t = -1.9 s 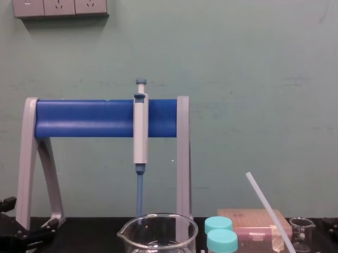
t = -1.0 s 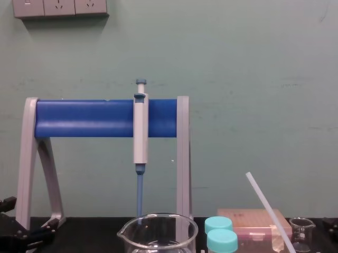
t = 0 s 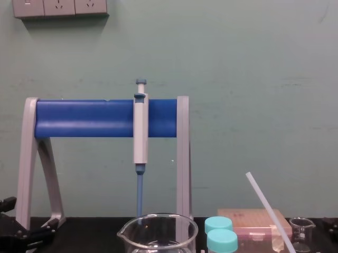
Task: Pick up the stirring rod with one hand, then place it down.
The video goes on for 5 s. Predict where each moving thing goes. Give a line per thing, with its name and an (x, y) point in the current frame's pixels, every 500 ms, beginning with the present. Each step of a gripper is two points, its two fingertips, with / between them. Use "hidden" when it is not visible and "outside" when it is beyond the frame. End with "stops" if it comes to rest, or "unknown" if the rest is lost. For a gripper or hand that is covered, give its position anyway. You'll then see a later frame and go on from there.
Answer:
right gripper: (324, 223)/(337, 204) (324, 223)/(337, 204) (317, 184)/(337, 163) (293, 162)/(325, 139) (260, 171)/(295, 150) (245, 182)/(277, 166) (242, 190)/(273, 175) (239, 199)/(268, 184) (240, 200)/(265, 189) (245, 198)/(261, 191) (249, 196)/(259, 192)

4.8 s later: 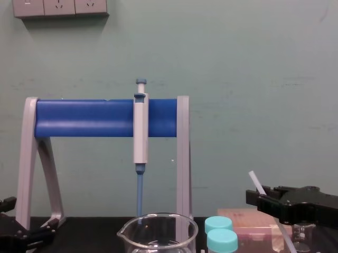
white stirring rod: (285, 234) (287, 233) (289, 233) (294, 214) (299, 191) (304, 168) (317, 171) stops
right gripper: (248, 197)/(259, 192) (250, 196)/(259, 192) (252, 195)/(259, 192) (259, 174)/(265, 171) (267, 147)/(274, 145) (275, 121)/(282, 119) (290, 123)/(297, 121) stops

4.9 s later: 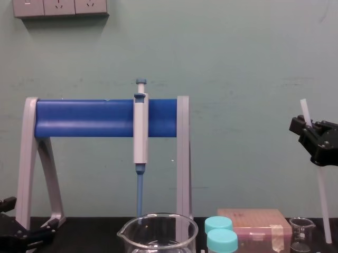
white stirring rod: (319, 171) (319, 171) (319, 171) (312, 170) (299, 175) (292, 186) (291, 197) (287, 206) (286, 215) (288, 222) (289, 227)
right gripper: (292, 124)/(299, 121) (292, 124)/(299, 121) (292, 124)/(299, 121) (285, 122)/(292, 119) (270, 125)/(278, 122) (262, 135)/(269, 132) (260, 147)/(267, 144) (256, 155)/(263, 153) (253, 166)/(260, 164) (254, 176)/(261, 173) (256, 182)/(262, 179)

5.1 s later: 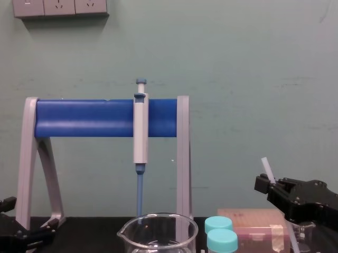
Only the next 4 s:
white stirring rod: (289, 228) (285, 227) (283, 229) (282, 234) stops
right gripper: (257, 183)/(262, 180) (251, 184)/(263, 177) (246, 185)/(265, 175) (243, 185)/(271, 169) (254, 163)/(286, 147) (290, 147)/(326, 134) (309, 190)/(337, 174) stops

